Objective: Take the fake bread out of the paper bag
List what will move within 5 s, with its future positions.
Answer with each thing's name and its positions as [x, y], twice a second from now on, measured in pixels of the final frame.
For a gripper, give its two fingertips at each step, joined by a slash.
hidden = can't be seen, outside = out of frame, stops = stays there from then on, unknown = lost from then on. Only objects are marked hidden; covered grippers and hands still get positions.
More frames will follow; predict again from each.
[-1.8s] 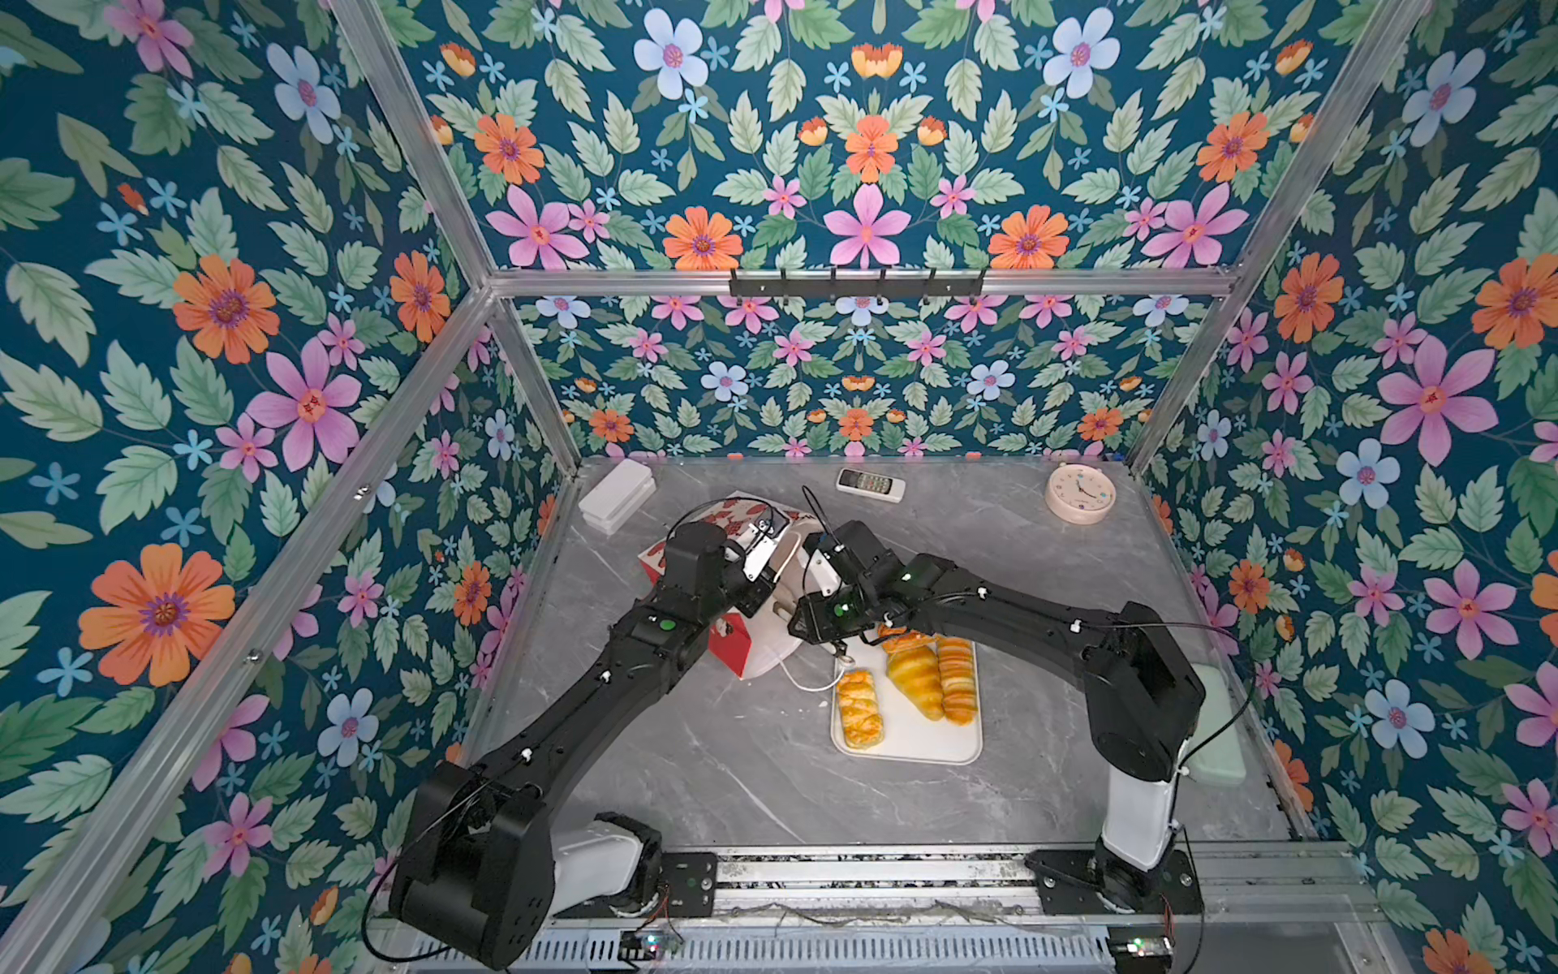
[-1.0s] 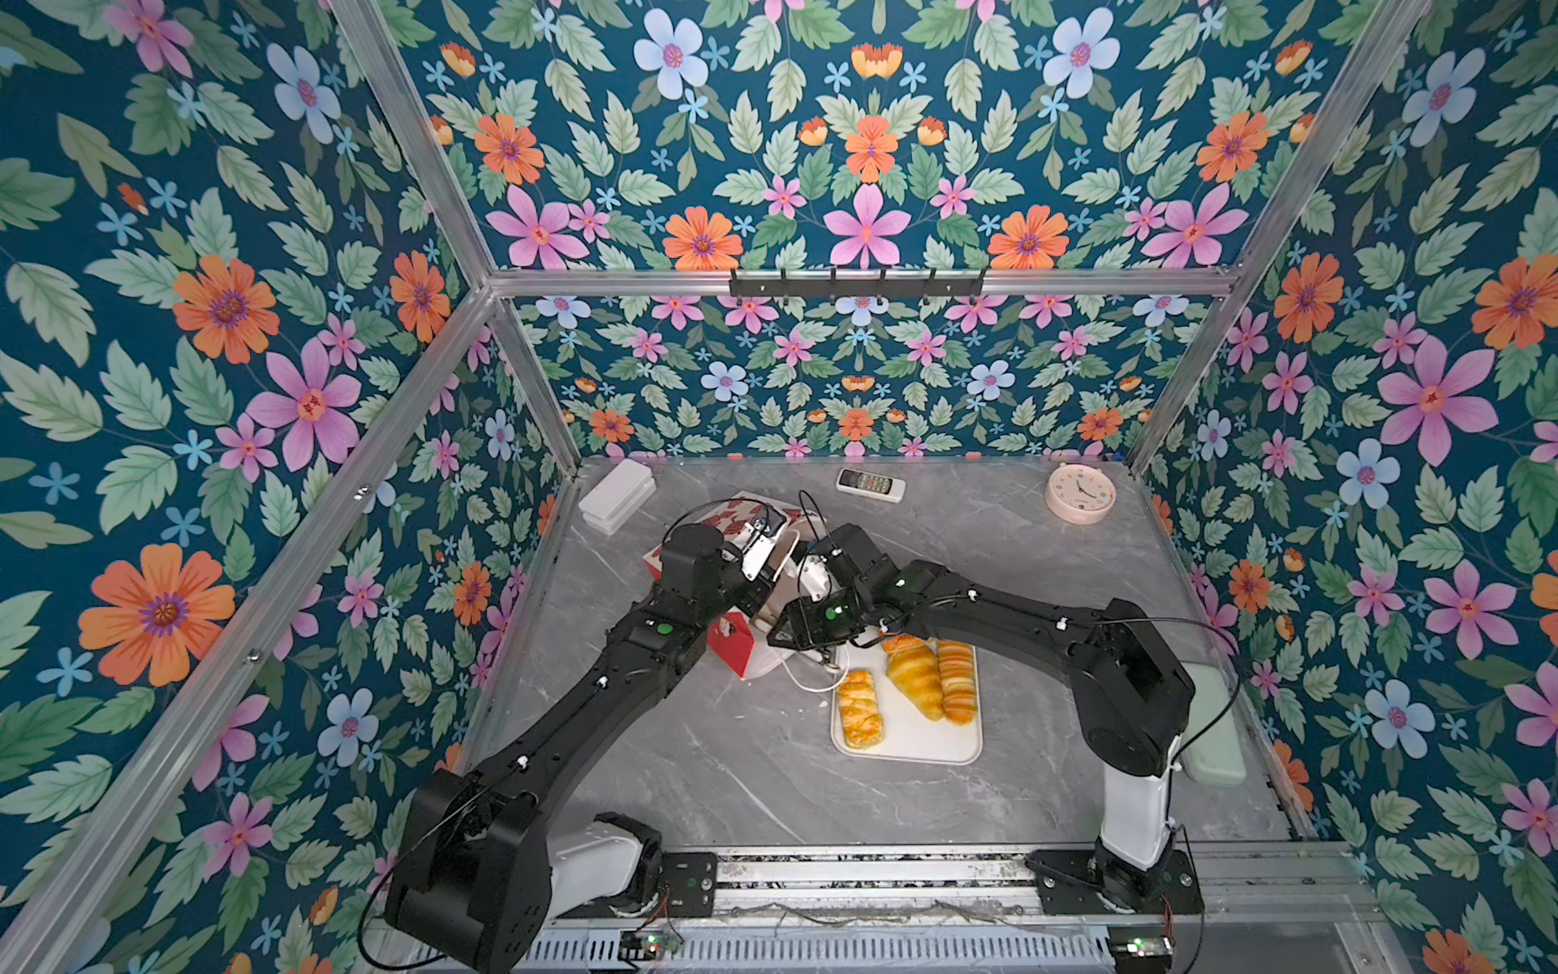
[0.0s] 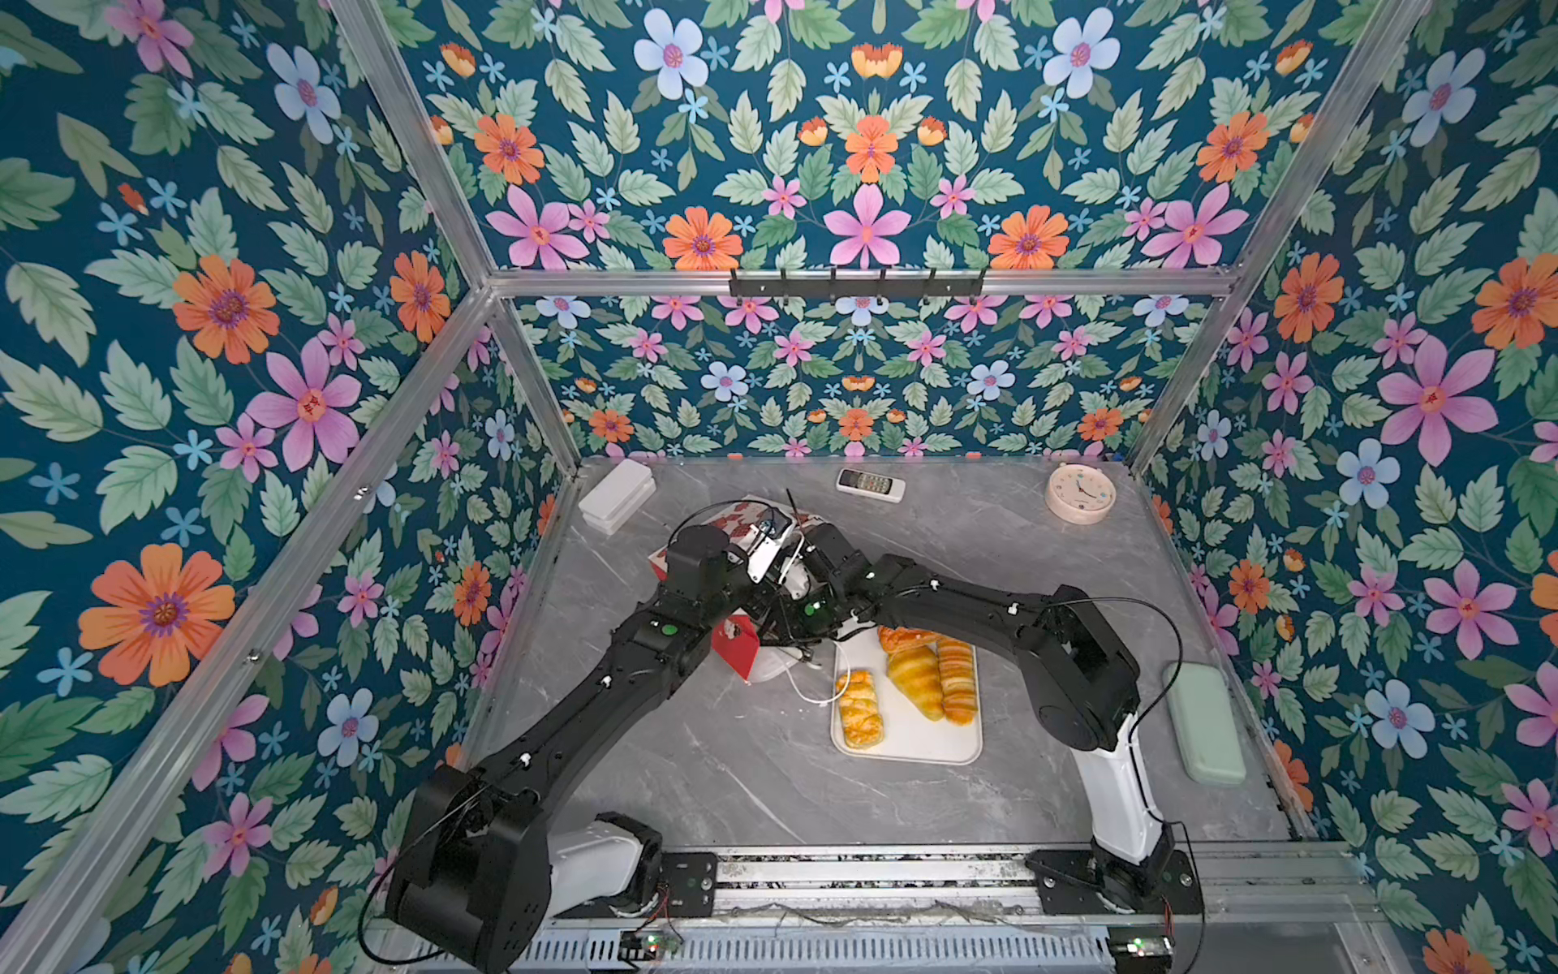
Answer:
cream-tipped tongs: [762, 618] [780, 623] [778, 620] [764, 610] [759, 601] [774, 606] [796, 616] [819, 626] [847, 634] [840, 627] [839, 622]
right gripper: [760, 633]/[772, 616] [778, 638]/[790, 621] [775, 634]/[787, 617] [762, 624]/[775, 607] [758, 616]/[770, 599] [774, 620]/[786, 603] [796, 629]/[809, 612] [819, 638]/[831, 621] [845, 644]/[859, 627] stops

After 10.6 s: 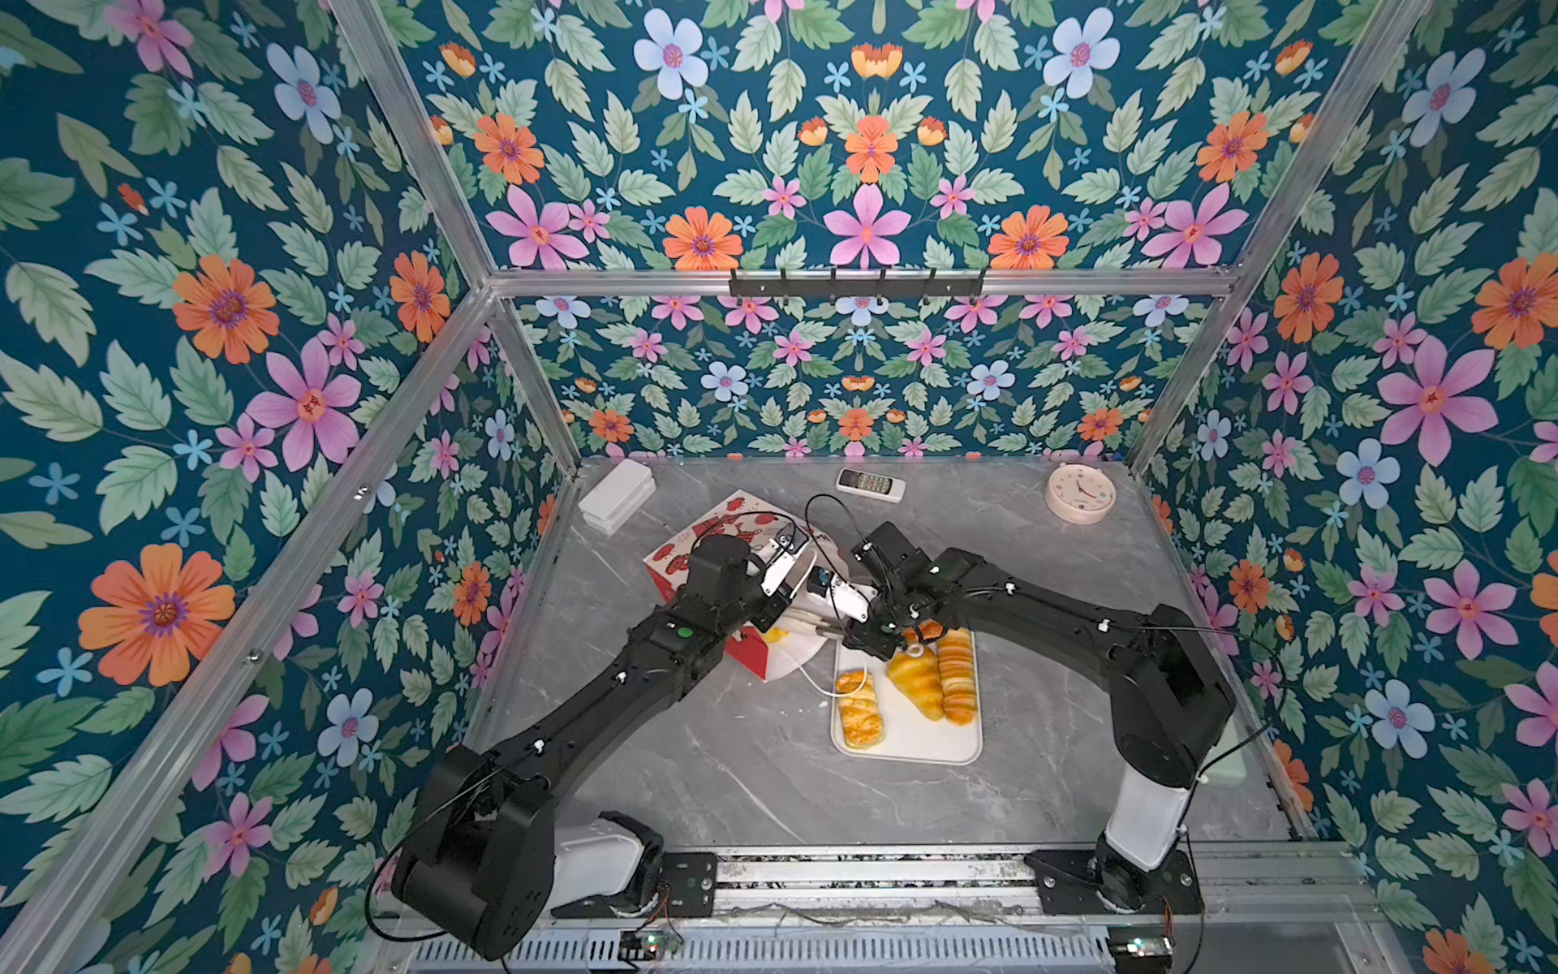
red and white paper bag: [738, 577] [732, 575] [718, 578] [689, 589] [676, 595] [678, 593] [682, 592] [684, 592] [707, 581] [731, 570] [749, 563]
small yellow fake croissant: [772, 631] [793, 610] [827, 597] [845, 597] [854, 612] stops
cream-tipped tongs: [833, 628] [854, 621] [881, 622] [893, 631] [895, 648] [897, 653] [895, 653] [907, 651] [888, 646] [866, 641] [846, 638]
left gripper: [798, 545]/[806, 553] [795, 542]/[802, 549] [776, 535]/[783, 541] [747, 536]/[755, 541] [732, 547]/[739, 550] [731, 550]/[738, 553] [734, 549]/[741, 552] [735, 548]/[743, 550] [761, 544]/[769, 548] [790, 539]/[797, 545] [811, 538]/[818, 545]
right gripper: [845, 640]/[852, 623] [868, 637]/[879, 621] [888, 641]/[904, 628] [893, 648]/[913, 638] [892, 663]/[913, 655] [891, 668]/[913, 661] [888, 669]/[913, 662] [898, 667]/[927, 658] [883, 665]/[907, 652] [866, 662]/[886, 647] [847, 658]/[864, 641]

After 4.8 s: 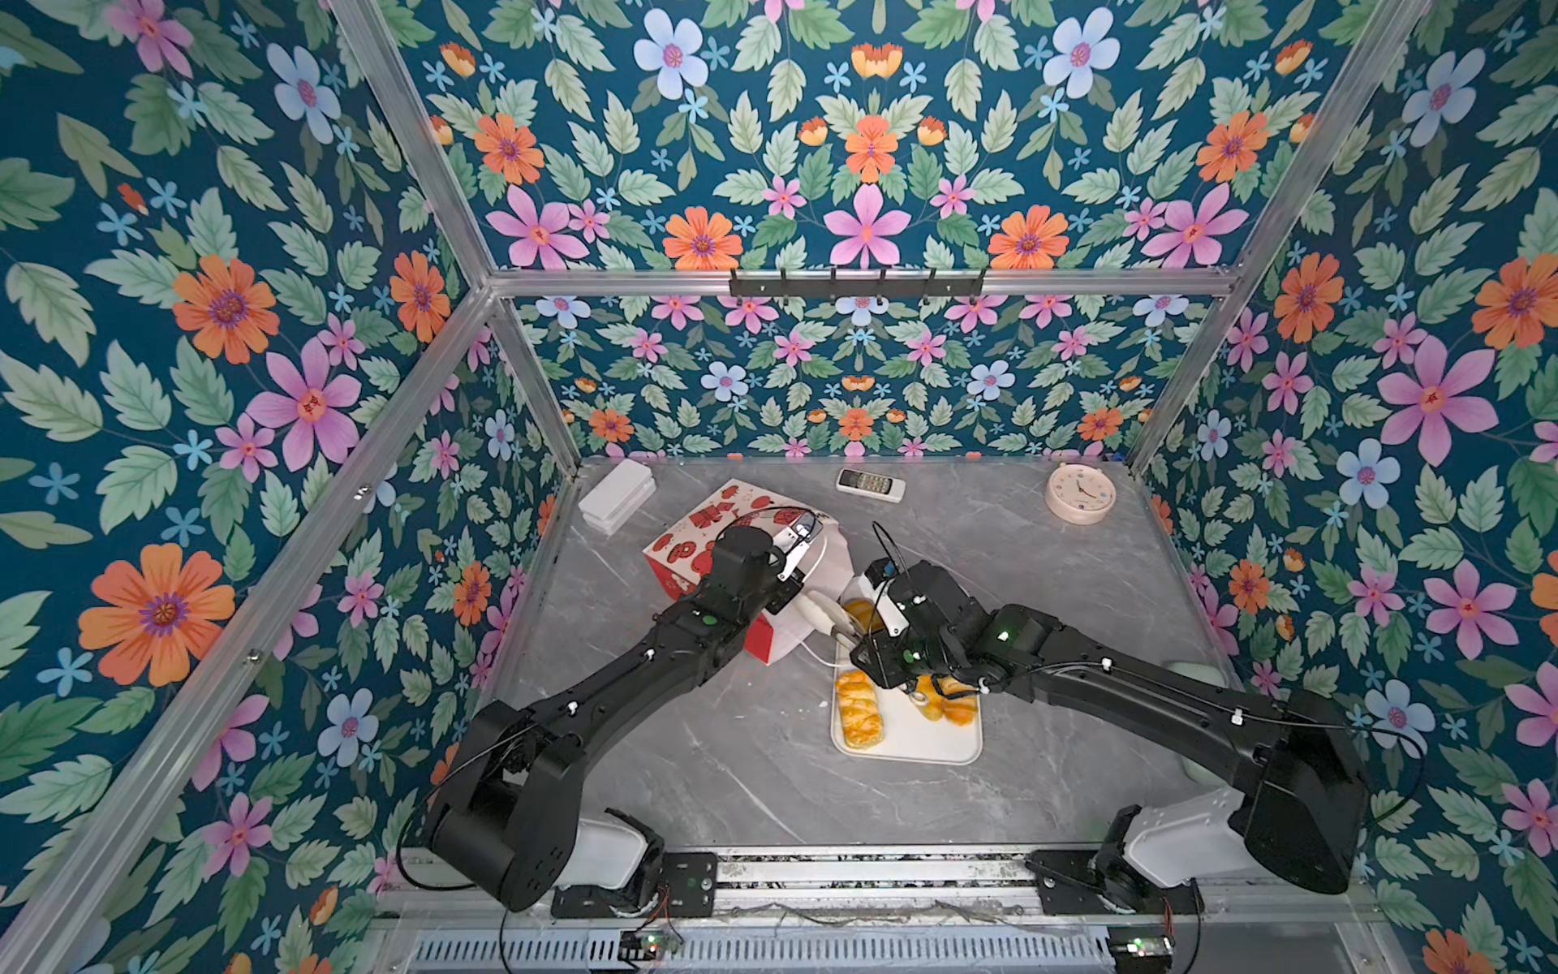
cream-tipped tongs: [852, 638] [833, 638] [813, 636] [789, 628] [772, 618] [766, 610] [766, 611] [790, 615] [788, 610] [775, 602] [768, 599]
right gripper: [854, 660]/[872, 643] [833, 654]/[849, 637] [811, 649]/[825, 631] [786, 640]/[801, 623] [769, 633]/[784, 616] [765, 625]/[778, 608] [766, 625]/[779, 608] [788, 630]/[800, 613] [787, 624]/[799, 607] [777, 617]/[789, 599] [770, 614]/[782, 597]

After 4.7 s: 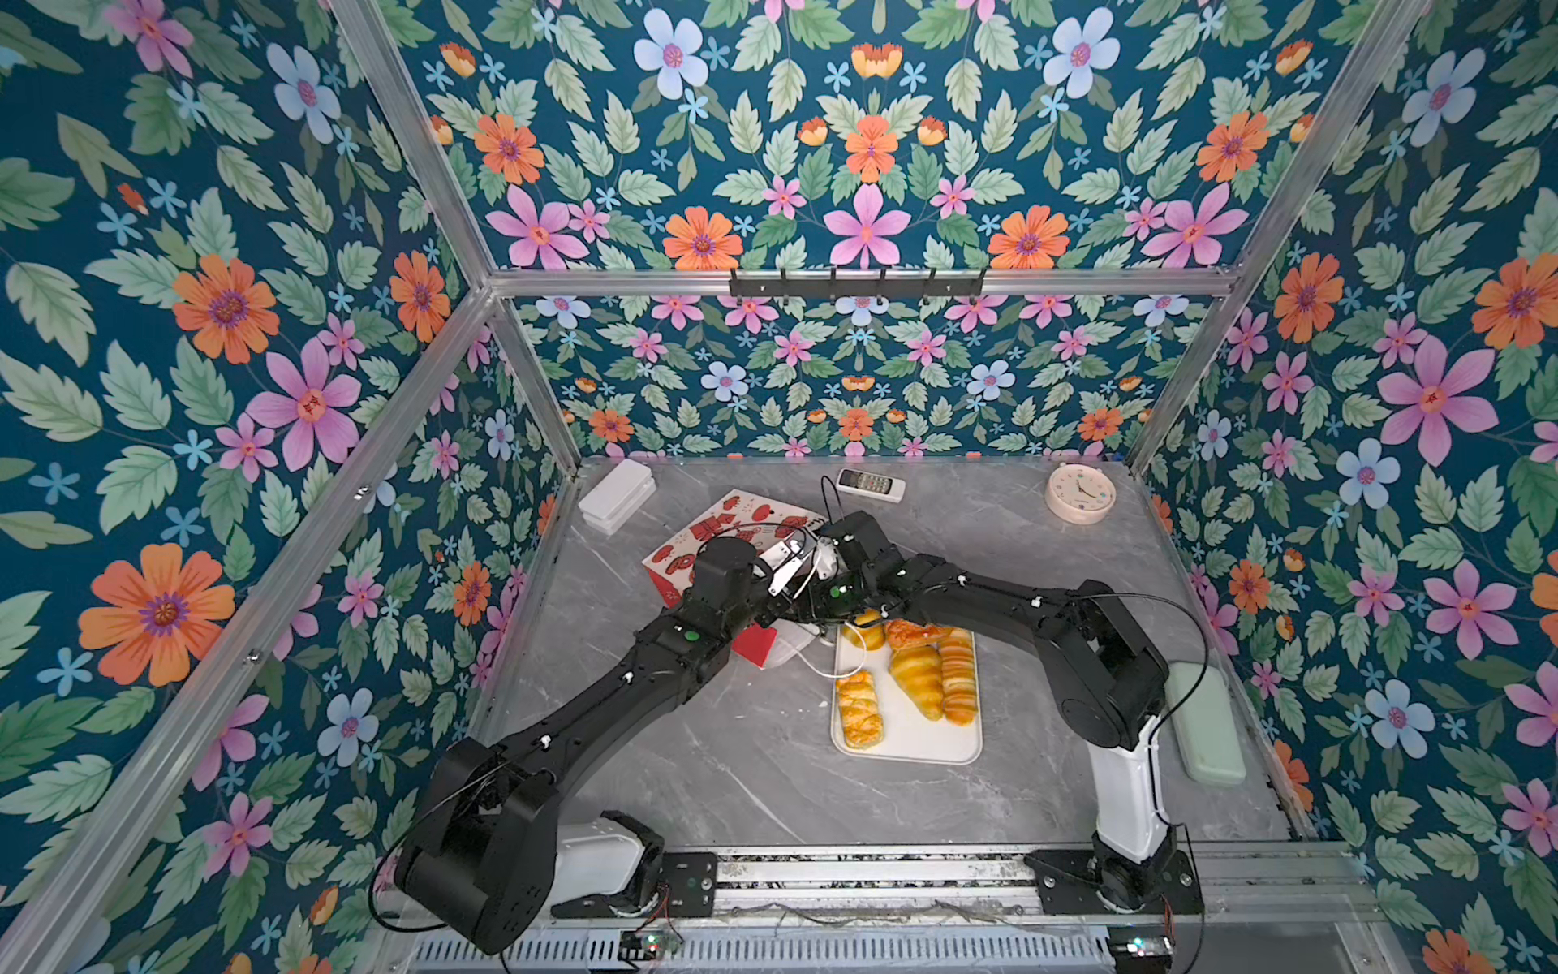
cream-tipped tongs: [769, 599] [767, 599] [764, 599] [769, 602] [785, 608] [798, 613] stops

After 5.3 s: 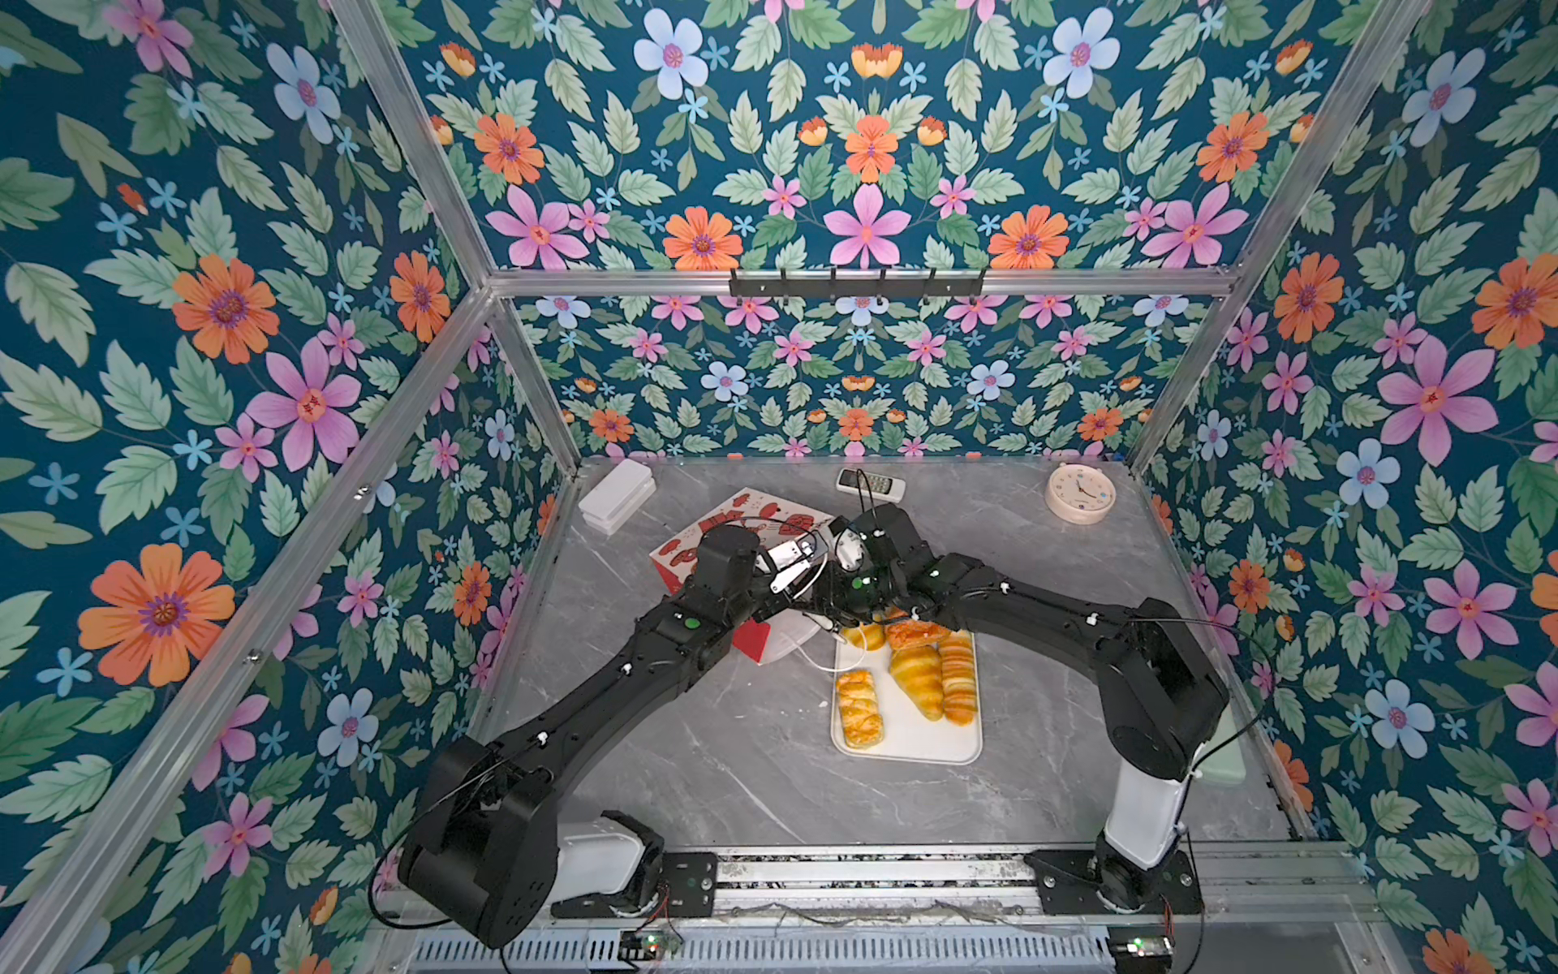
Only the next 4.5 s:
cream-tipped tongs: [796, 599] [789, 599] [780, 597] [774, 596] [768, 595] [762, 594] [765, 597] [783, 599] stops

